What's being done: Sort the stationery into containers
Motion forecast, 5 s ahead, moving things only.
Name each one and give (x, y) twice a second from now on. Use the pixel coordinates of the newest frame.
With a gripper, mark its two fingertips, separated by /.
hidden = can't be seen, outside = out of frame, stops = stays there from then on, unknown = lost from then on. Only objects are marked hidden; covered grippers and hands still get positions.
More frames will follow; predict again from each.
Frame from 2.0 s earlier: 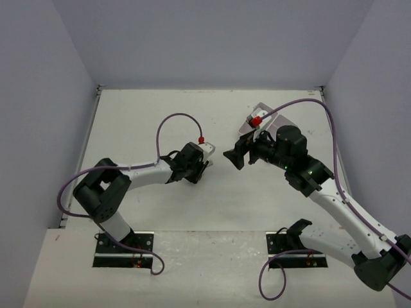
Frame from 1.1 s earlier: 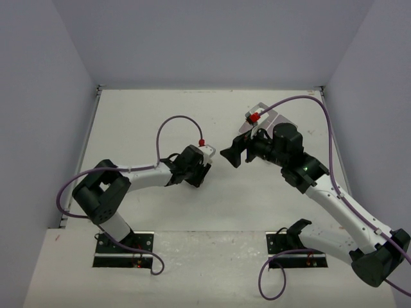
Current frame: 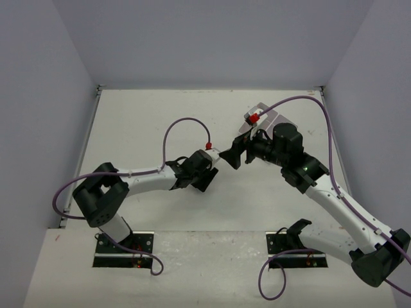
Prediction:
small pink and white stapler: hidden hidden hidden hidden hidden (196, 178) (196, 179) (204, 169) (220, 149) (227, 141) hidden
robot's left gripper: (196, 176)/(207, 184) (198, 178)/(206, 184) (203, 182)/(208, 186) (206, 184)/(210, 187) (201, 168)/(204, 173) (199, 174)/(203, 179) (199, 175)/(202, 180) (198, 174)/(201, 178) (190, 165)/(207, 184) (178, 168)/(199, 181) (165, 170)/(187, 182)
robot's right gripper: (220, 153)/(235, 139) (220, 153)/(235, 139) (220, 153)/(235, 139) (233, 141)/(250, 133) (210, 159)/(222, 151) (193, 167)/(203, 161) (191, 173)/(200, 168) (195, 176)/(202, 173) (203, 167)/(204, 166) (260, 115)/(262, 115) (289, 118)/(291, 118)

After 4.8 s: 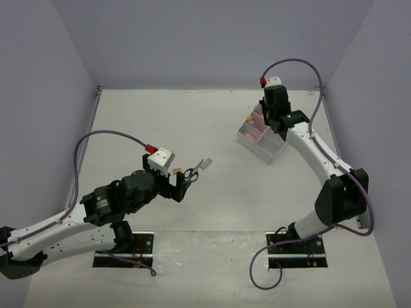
robot's left gripper: (169, 169)/(190, 181) (164, 170)/(186, 182) (164, 171)/(187, 183) (152, 171)/(177, 176) (156, 173)/(179, 169) (166, 166)/(187, 163) (167, 169)/(186, 168) (168, 171)/(185, 169) (170, 171)/(182, 170) (174, 173)/(180, 173) (201, 175)/(205, 179)
robot's right gripper: (274, 115)/(276, 115) (286, 120)/(287, 119) (278, 124)/(284, 121) (269, 119)/(282, 115) (240, 120)/(261, 115) (239, 125)/(260, 119) (238, 127)/(259, 120) (238, 127)/(258, 120) (237, 128)/(257, 121) (233, 128)/(251, 122) (197, 158)/(209, 154)

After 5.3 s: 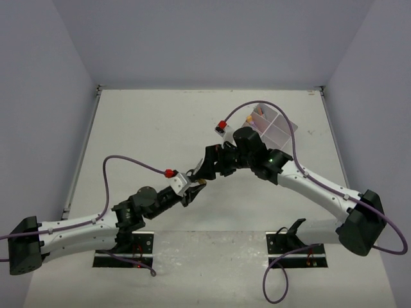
small yellow eraser: (202, 182) (203, 184) (204, 186) (204, 187) hidden hidden hidden hidden hidden (280, 143) hidden
robot's left gripper: (201, 177)/(205, 183) (204, 180)/(208, 187) (205, 183)/(208, 189) (192, 169)/(208, 187) (168, 163)/(190, 171) (160, 171)/(183, 180) (160, 171)/(182, 180) (161, 171)/(183, 181) (157, 171)/(179, 179) stops
robot's right gripper: (197, 175)/(211, 170) (204, 185)/(212, 180) (203, 188)/(205, 186) (212, 174)/(214, 173) (248, 131)/(250, 130) (268, 129)/(271, 128) (274, 134)/(277, 133) (273, 137)/(283, 133) (208, 158)/(217, 144) (205, 167)/(208, 151) (208, 163)/(207, 150)

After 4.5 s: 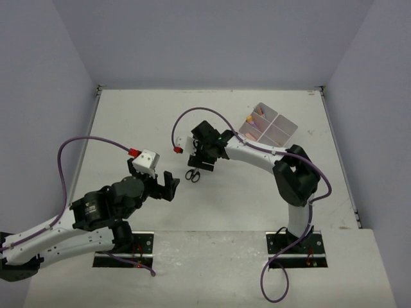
robot's left gripper: (156, 170)/(179, 179) (157, 171)/(180, 180) (156, 170)/(180, 180) (156, 170)/(180, 180) (157, 170)/(180, 180) (157, 171)/(180, 180) (157, 171)/(180, 181) (157, 171)/(180, 181) (157, 171)/(180, 181) (162, 174)/(185, 183) (170, 170)/(188, 172)
robot's right gripper: (205, 167)/(208, 151) (207, 164)/(207, 150) (210, 169)/(209, 158) (209, 169)/(208, 160) (207, 164)/(206, 163) (225, 146)/(225, 144) (269, 128)/(270, 127) (277, 130)/(278, 129) (273, 134)/(279, 129) (248, 131)/(267, 117) (228, 138)/(248, 127)

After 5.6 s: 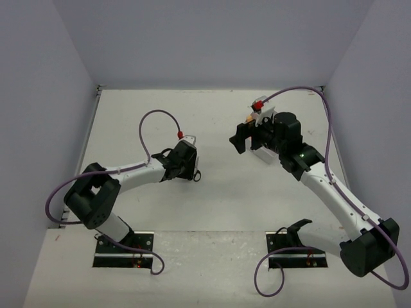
black-handled scissors: (195, 171) (196, 172) (199, 171) (203, 164) (207, 162) (228, 155) (267, 143) (268, 146) (268, 149) stops
robot's left gripper: (182, 172)/(191, 173) (188, 172)/(188, 172) (192, 171)/(192, 171) (195, 163)/(195, 163) (197, 163)/(197, 163) (188, 152)/(208, 163) (162, 160)/(182, 174) (166, 167)/(183, 183) (146, 156)/(169, 163) (114, 153)/(139, 148) (114, 153)/(139, 148)
robot's right gripper: (231, 139)/(250, 128) (230, 138)/(250, 128) (227, 137)/(243, 131) (202, 152)/(210, 149) (202, 151)/(203, 151) (232, 134)/(232, 134) (261, 133)/(261, 133) (260, 138)/(263, 136) (254, 131)/(275, 119) (292, 143)/(320, 143) (297, 159)/(325, 161)

